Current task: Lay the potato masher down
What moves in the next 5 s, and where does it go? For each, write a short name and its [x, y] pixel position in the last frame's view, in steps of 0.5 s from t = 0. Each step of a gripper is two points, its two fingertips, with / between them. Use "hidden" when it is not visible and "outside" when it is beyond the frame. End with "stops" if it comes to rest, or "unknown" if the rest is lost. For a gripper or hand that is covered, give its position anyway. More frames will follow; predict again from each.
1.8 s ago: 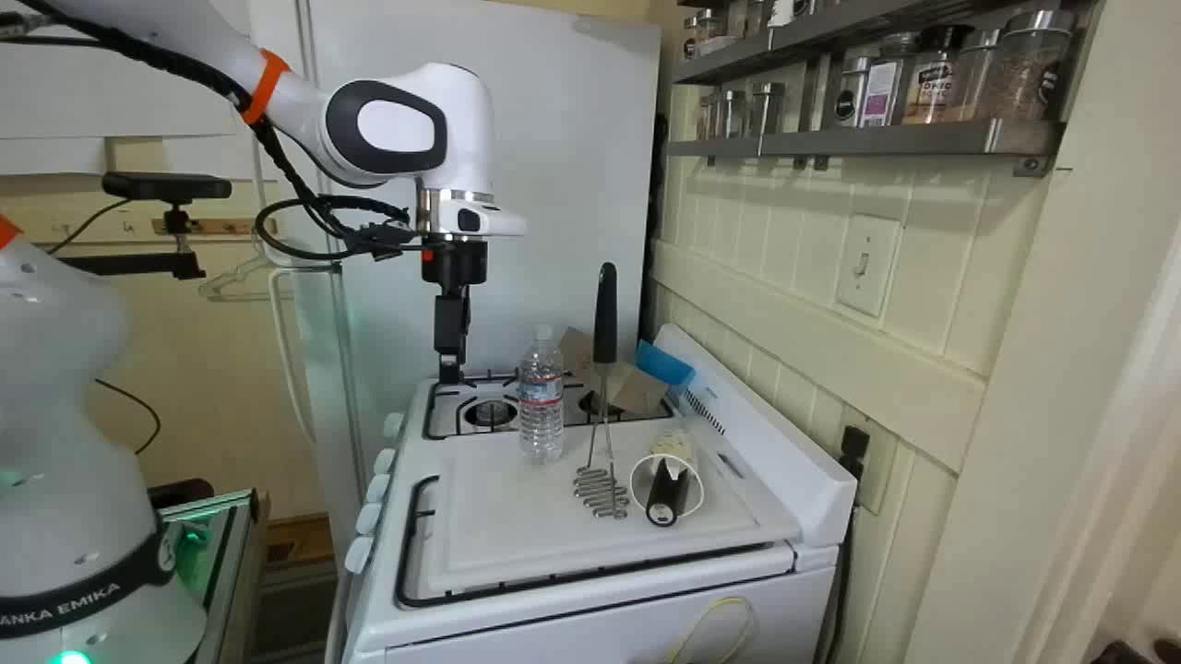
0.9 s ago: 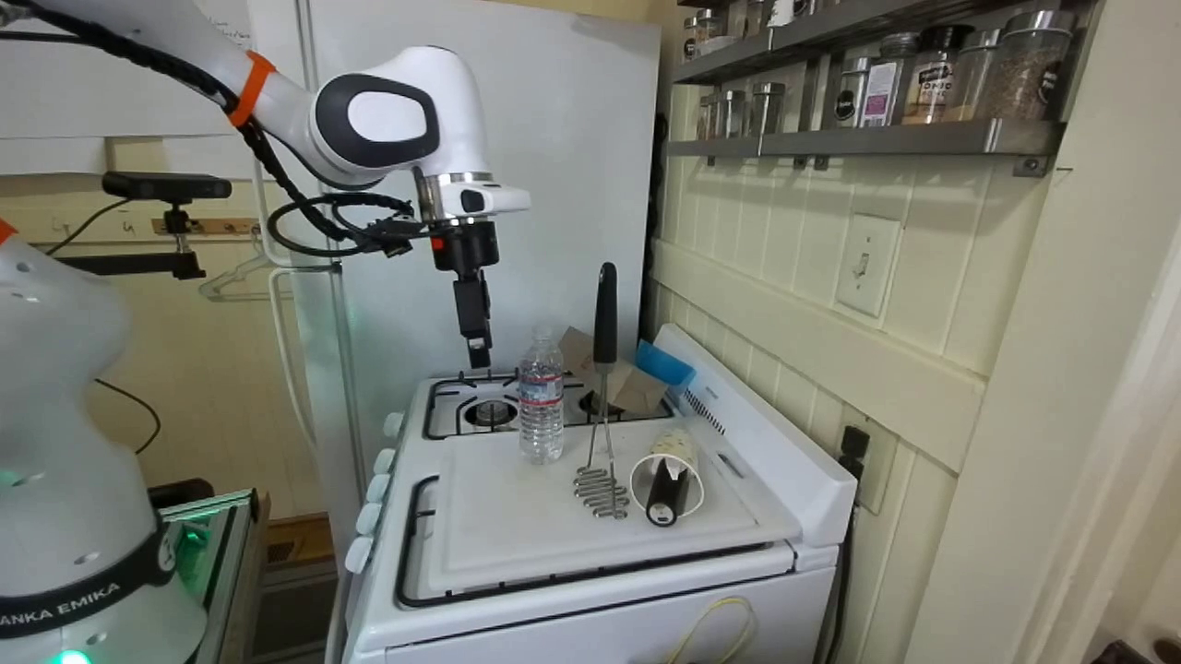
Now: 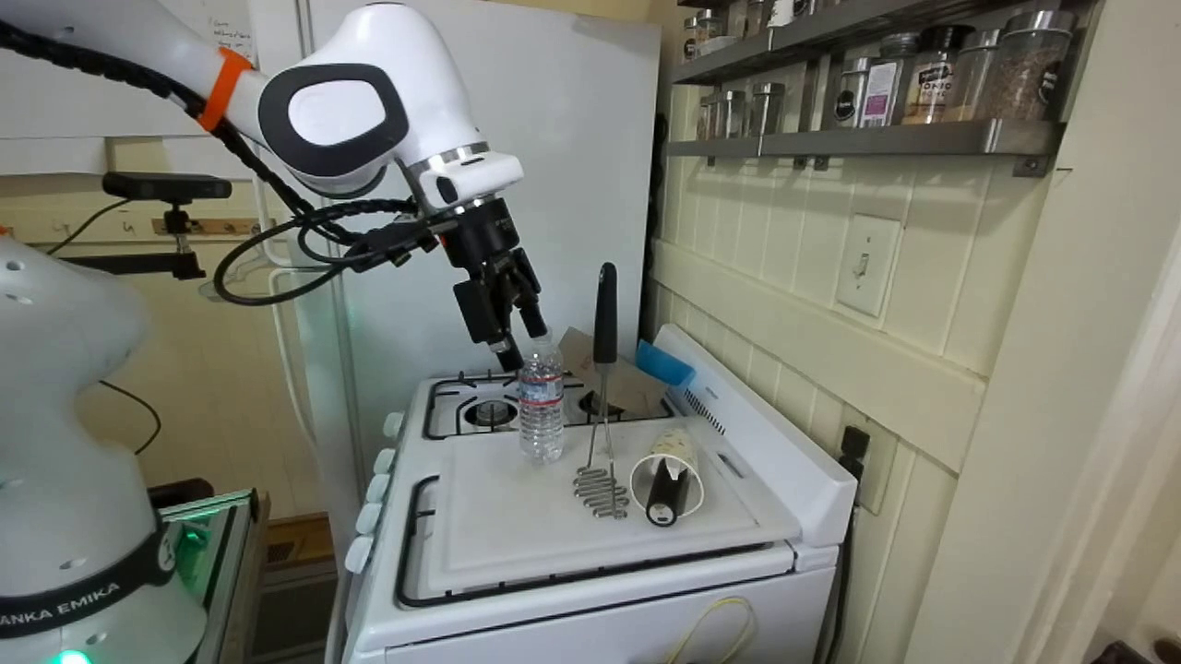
gripper: [517, 369]/[539, 338] [557, 359]/[574, 339] [559, 372]/[582, 356] [577, 369]/[586, 349] [584, 388]/[589, 365] [586, 393]/[590, 370] [594, 385]/[596, 368] [585, 408]/[587, 388] [581, 430]/[583, 406] [586, 435]/[588, 410] [590, 451]/[593, 424]

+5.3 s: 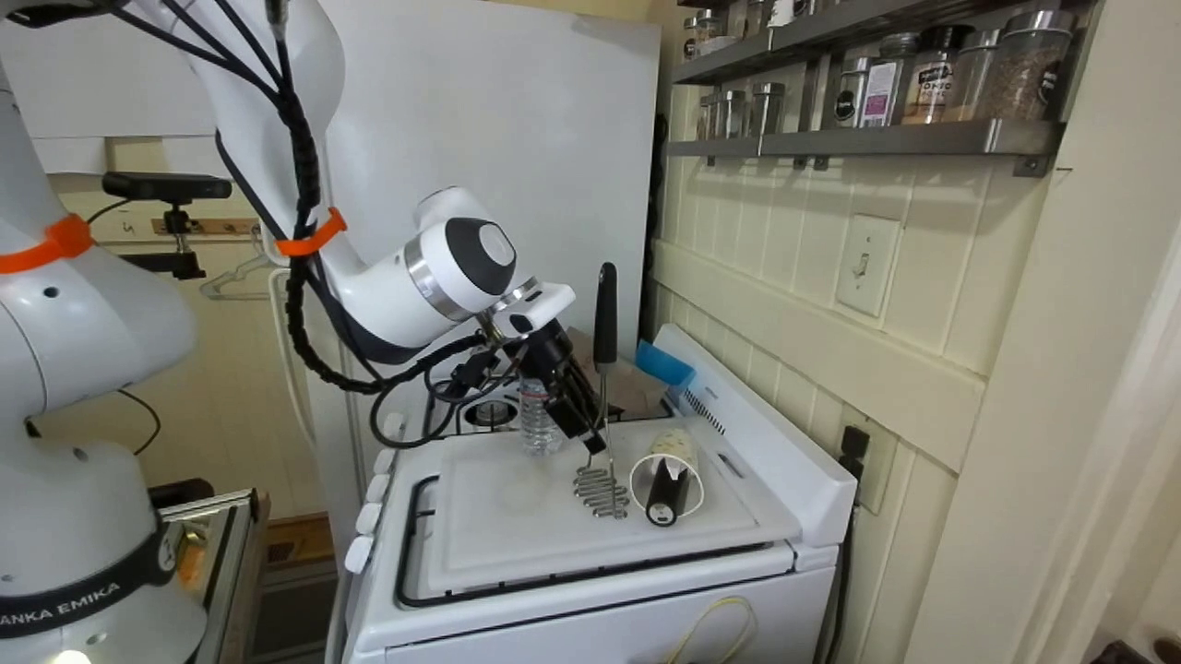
potato masher with black handle: [603, 389] [614, 384] [624, 379] [645, 379] [673, 414] [671, 427] [668, 433] [631, 455] [636, 451] [647, 444] [665, 414]
patterned paper cup: [668, 474] [684, 472] [701, 471] [703, 470] [705, 473] [707, 481] [704, 483] [689, 494] [694, 493] [701, 490] [708, 482]
short black-handled utensil: [666, 492] [683, 490] [701, 487] [703, 487] [704, 490] [705, 500] [703, 501] [690, 509] [694, 508] [701, 505] [709, 499]
gripper: [600, 450]/[600, 429] [610, 448]/[610, 439] [608, 442]/[608, 440] [613, 414]/[612, 412] [620, 405]/[620, 403] [621, 407]/[621, 405] [613, 407]/[614, 406] [562, 441]/[563, 441] [552, 422]/[552, 423] [592, 425]/[592, 425] [614, 390]/[613, 392]

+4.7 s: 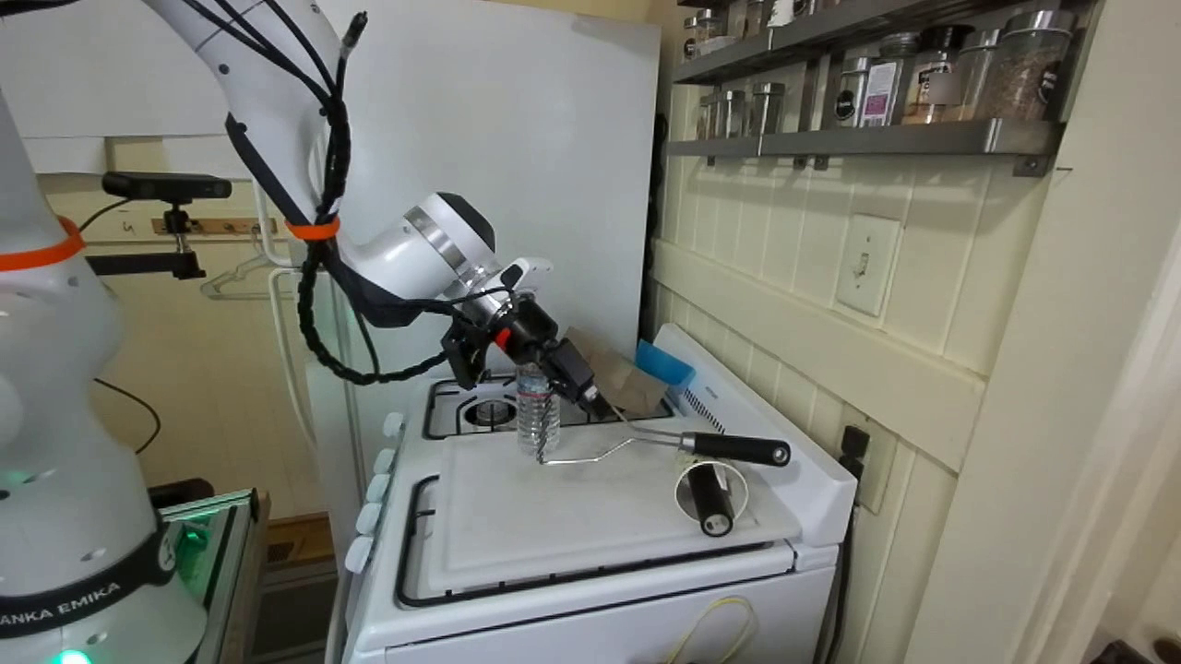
potato masher with black handle: [662, 435] [666, 398] [664, 395] [635, 382] [611, 393] [588, 416] [581, 441] [576, 453] stops
gripper: [608, 413]/[607, 414] [614, 376]/[613, 378] [605, 373]/[605, 375] [569, 369]/[569, 371] [575, 361]/[573, 362] [568, 397]/[565, 397] [553, 442]/[551, 442] [547, 482]/[537, 481] [558, 474]/[528, 463] [551, 480]/[529, 451] [553, 472]/[539, 439]

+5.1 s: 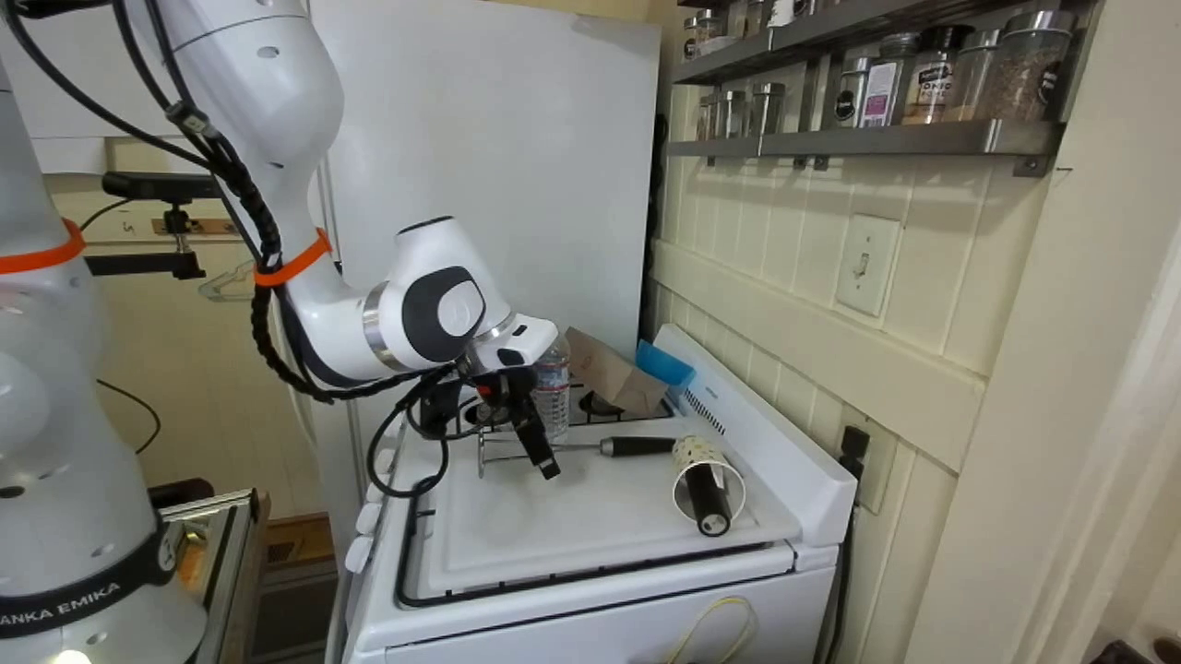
gripper: [553, 472]/[539, 440] [545, 474]/[530, 437] [545, 473]/[531, 436] [549, 482]/[534, 443] [558, 478]/[544, 434] [571, 462]/[559, 416] [506, 545]/[504, 486] [532, 510]/[527, 446] [554, 532]/[544, 467] [589, 594]/[571, 526] [578, 557]/[567, 488]

